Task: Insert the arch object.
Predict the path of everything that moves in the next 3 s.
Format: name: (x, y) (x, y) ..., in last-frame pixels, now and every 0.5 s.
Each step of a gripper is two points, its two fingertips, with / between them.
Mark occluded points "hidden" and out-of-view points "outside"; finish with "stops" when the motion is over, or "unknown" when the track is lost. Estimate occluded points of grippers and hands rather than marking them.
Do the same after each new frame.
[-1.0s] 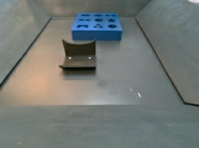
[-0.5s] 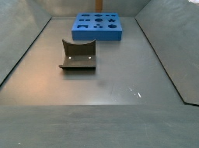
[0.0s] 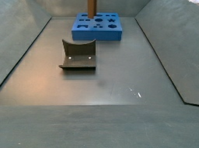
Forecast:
brown arch peg: (92, 1) (86, 4) (84, 6) (84, 8) (83, 10) (82, 11) (82, 15)
robot gripper: outside outside outside outside outside (80, 2)/(80, 0) (81, 7)/(82, 4)

